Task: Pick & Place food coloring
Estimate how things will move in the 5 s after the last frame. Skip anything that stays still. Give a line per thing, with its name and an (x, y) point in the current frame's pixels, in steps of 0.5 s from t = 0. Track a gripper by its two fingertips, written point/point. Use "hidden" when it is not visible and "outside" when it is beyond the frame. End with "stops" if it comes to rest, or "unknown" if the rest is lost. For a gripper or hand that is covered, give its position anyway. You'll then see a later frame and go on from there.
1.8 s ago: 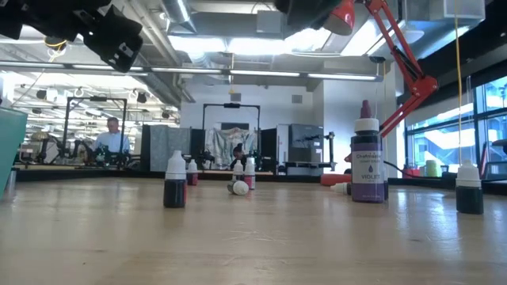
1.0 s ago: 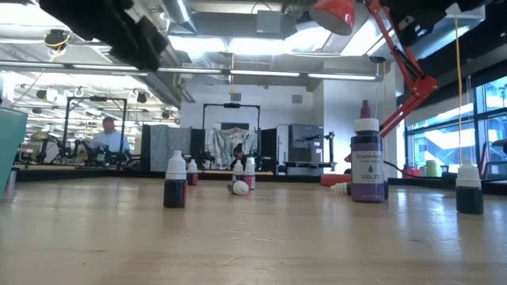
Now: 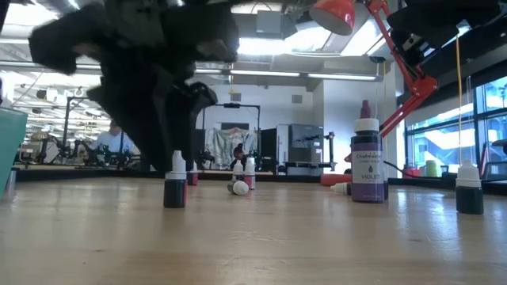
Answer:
small dark dropper bottle with red label: (175, 181) (175, 181) (175, 181) (163, 143) (152, 105) (116, 46) hidden hidden hidden hidden hidden
robot's left gripper: (188, 169)/(168, 170) (187, 174)/(166, 175) (187, 174)/(167, 175) (182, 174)/(174, 174) (169, 150)/(161, 147) (129, 43)/(120, 32) outside outside outside outside outside
robot's right gripper: (406, 2)/(390, 21) (407, 2)/(391, 21) (407, 2)/(391, 21) (407, 2)/(391, 21) (408, 5)/(392, 24) (409, 11)/(393, 30) stops

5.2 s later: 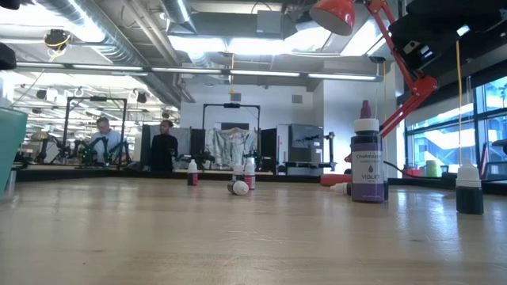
robot's left gripper: outside outside (124, 18)/(112, 8) (169, 60)/(161, 59) (211, 75)/(202, 68) (187, 51)/(178, 39) (177, 42)/(166, 28) (176, 43)/(165, 28) (176, 44)/(165, 30) (174, 49)/(163, 36) (174, 49)/(163, 36)
robot's right gripper: (408, 13)/(392, 30) (408, 13)/(392, 30) (402, 9)/(387, 26) (375, 19)/(364, 34) (376, 16)/(362, 36) (365, 30)/(349, 55) (347, 92)/(341, 98) (341, 81)/(337, 88) (352, 63)/(350, 73) (457, 117)/(445, 130) (468, 184)/(457, 182)

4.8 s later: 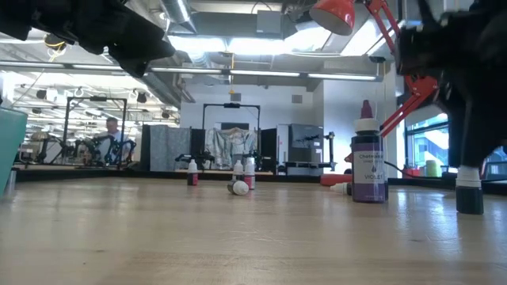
small dark green dropper bottle: (469, 188) (469, 188) (469, 184) (442, 78) hidden (218, 151) (205, 172) (206, 176) (206, 184) stops
robot's left gripper: (174, 49)/(163, 36) (174, 49)/(163, 36) (174, 49)/(163, 36) (174, 50)/(163, 36) (172, 55)/(161, 42) (170, 59)/(159, 47) stops
robot's right gripper: (465, 167)/(453, 169) (472, 192)/(462, 189) (471, 188)/(467, 187) (404, 45)/(403, 49) outside (222, 143)/(222, 147) (209, 170)/(210, 172) (209, 170)/(210, 172) (228, 156)/(228, 161) (307, 74)/(294, 79) outside

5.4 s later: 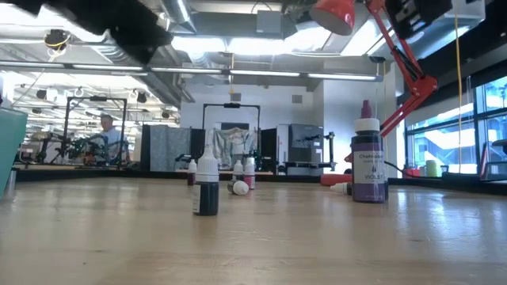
small dark green dropper bottle: (206, 184) (206, 184) (206, 184) (206, 184) (206, 184) (206, 184) (205, 184) (205, 184) (159, 131) hidden hidden
robot's left gripper: (172, 39)/(157, 23) (200, 75)/(178, 59) (226, 125)/(210, 120) (220, 162)/(203, 163) (219, 166)/(203, 167) (221, 165)/(206, 165) (215, 173)/(200, 174) (211, 173)/(205, 173) (147, 96)/(139, 90) outside outside
robot's right gripper: outside outside outside stops

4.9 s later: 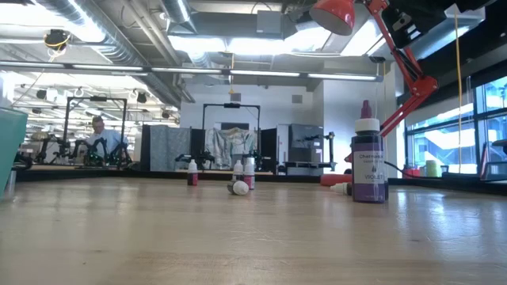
robot's left gripper: outside outside outside outside outside outside (28, 44)/(24, 38) (215, 80)/(215, 79) (222, 115)/(225, 116) (215, 131)/(224, 130) (208, 146)/(223, 144)
robot's right gripper: outside outside outside outside outside outside outside outside (416, 2)/(390, 30) outside/(387, 23) outside/(385, 18)

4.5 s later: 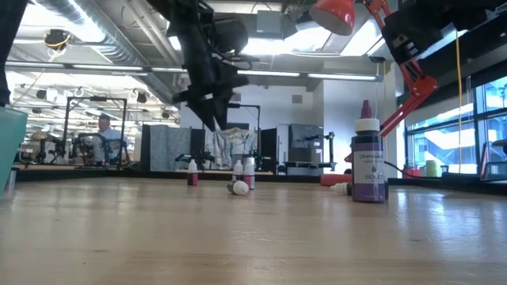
small red dropper bottle with pink label: (193, 173) (193, 173) (193, 173) (193, 173) (193, 173) (191, 165) (182, 123) hidden hidden hidden hidden
robot's left gripper: (215, 131)/(224, 130) (208, 146)/(223, 144) (196, 152)/(210, 152) (188, 171)/(201, 172) (188, 171)/(196, 172) (191, 169)/(194, 170) (180, 121)/(182, 118) outside outside outside outside

